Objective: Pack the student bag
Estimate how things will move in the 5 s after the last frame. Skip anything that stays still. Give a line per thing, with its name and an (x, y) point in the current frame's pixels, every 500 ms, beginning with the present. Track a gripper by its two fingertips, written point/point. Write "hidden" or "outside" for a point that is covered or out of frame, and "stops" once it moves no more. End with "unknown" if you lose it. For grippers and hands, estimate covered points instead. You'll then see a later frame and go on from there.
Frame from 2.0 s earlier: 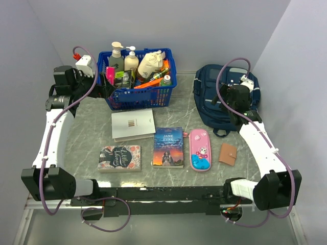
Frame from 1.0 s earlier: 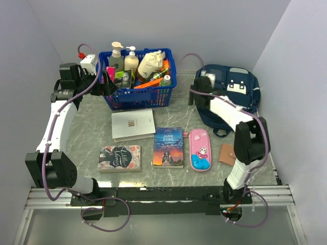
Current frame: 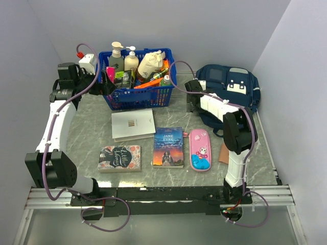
navy blue backpack: (226, 98) (227, 98) (228, 93) (211, 89) (175, 96) (162, 125) (152, 157) (154, 160) (155, 164) (155, 164) (151, 164)
robot's left gripper: (103, 85)/(117, 87) (102, 83)/(116, 85) (102, 85)/(116, 87) (102, 88)/(116, 91) (101, 91)/(116, 94) (85, 85)/(99, 84) (82, 83)/(96, 84) (102, 92)/(114, 98) (122, 114)/(132, 120) (125, 122)/(134, 128) (126, 123)/(126, 123)
robot's right gripper: (194, 111)/(207, 111) (202, 114)/(203, 114) (207, 98)/(207, 98) (209, 66)/(209, 66) (187, 46)/(187, 46) (180, 45)/(180, 45) (122, 152)/(122, 152) (134, 170)/(142, 151) (181, 122)/(198, 120) (181, 132)/(193, 132) (181, 134)/(181, 134)

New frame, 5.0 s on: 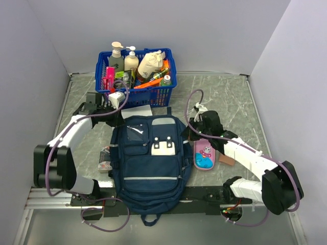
navy blue backpack: (151, 164) (140, 161) (135, 159) (135, 158) (135, 158) (135, 158) (135, 158) (135, 158) (134, 156) (133, 154) (133, 153)
robot's left gripper: (125, 123)/(126, 123) (109, 119)/(115, 121) (125, 114)/(134, 126) (146, 133)/(149, 146) (149, 137)/(152, 150) (148, 141)/(150, 154) (151, 145)/(151, 145) (151, 144)/(151, 144) (148, 139)/(148, 139) stops
robot's right gripper: (181, 134)/(181, 134) (169, 129)/(169, 129) (159, 122)/(159, 122) (155, 118)/(155, 118) (155, 118)/(155, 118) (155, 117)/(155, 117) (153, 117)/(156, 116) (162, 125)/(171, 121) (164, 149)/(170, 143) (165, 154)/(170, 148) (167, 152)/(168, 152)

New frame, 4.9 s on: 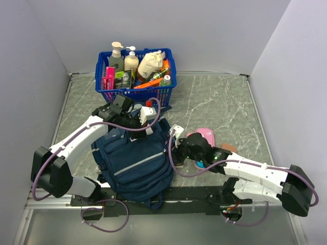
navy blue backpack: (133, 154) (134, 151) (134, 151) (131, 152) (130, 152) (129, 152) (131, 152) (133, 151) (138, 150) (139, 149) (141, 148)
robot's left gripper: (147, 138)/(147, 138) (148, 131)/(148, 131) (147, 133)/(147, 133) (145, 136)/(145, 136) (143, 138)/(143, 138) (143, 139)/(143, 139) (146, 136)/(146, 136) (149, 134)/(149, 134) (154, 130)/(154, 130) (155, 128)/(155, 128) (153, 125)/(153, 125)
robot's right gripper: (167, 152)/(168, 151) (169, 156)/(169, 156) (171, 150)/(176, 145) (165, 157)/(169, 150) (162, 156)/(166, 150) (162, 153)/(162, 153) (166, 156)/(166, 156) (165, 163)/(165, 163) (153, 171)/(153, 171) (136, 175)/(136, 175) (146, 154)/(158, 143)

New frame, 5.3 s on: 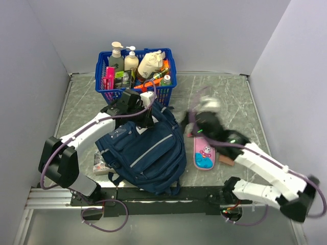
navy blue backpack: (142, 148) (141, 150) (141, 151) (141, 151) (141, 150) (141, 148) (144, 145) (148, 144) stops
brown leather wallet: (228, 154) (228, 154) (228, 154) (228, 154) (225, 152) (219, 147) (208, 139) (187, 134) (176, 132) (173, 134) (173, 139)
robot's left gripper: (154, 125)/(154, 125) (147, 118)/(154, 122) (157, 132)/(163, 145) (161, 154)/(165, 170) (162, 159)/(163, 161) (161, 149)/(161, 149) (157, 141)/(157, 141) (164, 131)/(164, 131) (162, 128)/(162, 128) stops
robot's right gripper: (180, 124)/(198, 125) (217, 141)/(232, 151) (221, 144)/(235, 155) (218, 145)/(232, 154) (223, 146)/(228, 149) (223, 139)/(223, 139) (213, 130)/(213, 130) (188, 129)/(188, 129) (178, 124)/(178, 124) (180, 131)/(180, 131) (182, 139)/(182, 139)

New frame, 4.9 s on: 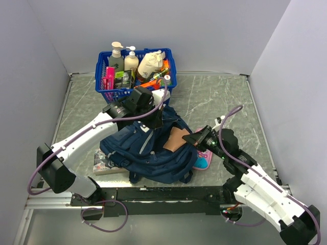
navy blue backpack: (149, 144) (148, 145) (149, 145) (148, 149) (147, 151) (146, 152) (146, 152) (146, 152) (146, 147) (146, 143) (146, 143)
brown leather wallet: (176, 139) (166, 140) (165, 142) hidden hidden hidden hidden hidden hidden hidden hidden
robot's left gripper: (162, 125)/(162, 125) (166, 130)/(166, 130) (165, 128)/(165, 128) (168, 124)/(170, 125) (162, 130)/(165, 136) (145, 149)/(145, 159) (143, 149)/(142, 162) (146, 149)/(144, 161) (146, 152)/(143, 169) (150, 154)/(147, 167) (150, 162)/(146, 177)
robot's right gripper: (183, 138)/(183, 138) (170, 134)/(170, 134) (161, 133)/(173, 137) (170, 138)/(170, 138) (174, 143)/(178, 141) (168, 162)/(176, 157) (167, 170)/(177, 165) (169, 167)/(177, 165) (170, 144)/(170, 144) (169, 141)/(169, 141) (171, 140)/(171, 140)

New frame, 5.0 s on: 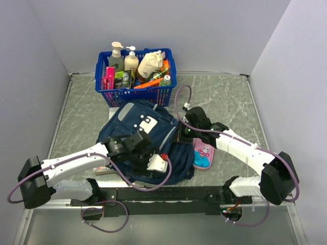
navy blue backpack: (146, 143) (146, 143) (146, 143) (146, 141) (146, 141) (146, 141) (146, 140) (146, 142) (140, 145) stops
robot's left gripper: (150, 160)/(146, 175) (150, 158)/(149, 169) (150, 164)/(150, 164) (151, 158)/(151, 158) (150, 156)/(150, 156) (150, 156)/(150, 156) (150, 154)/(150, 154) (146, 158)/(146, 158) (132, 158)/(130, 169) (154, 137)/(160, 151) (159, 142)/(165, 155)
robot's right gripper: (171, 140)/(171, 140) (172, 140)/(172, 140) (172, 139)/(174, 139) (168, 154)/(175, 148) (167, 164)/(173, 156) (165, 162)/(167, 160) (173, 156)/(173, 156) (181, 145)/(181, 145) (176, 141)/(176, 141) (175, 143)/(175, 143) (171, 145)/(171, 145)

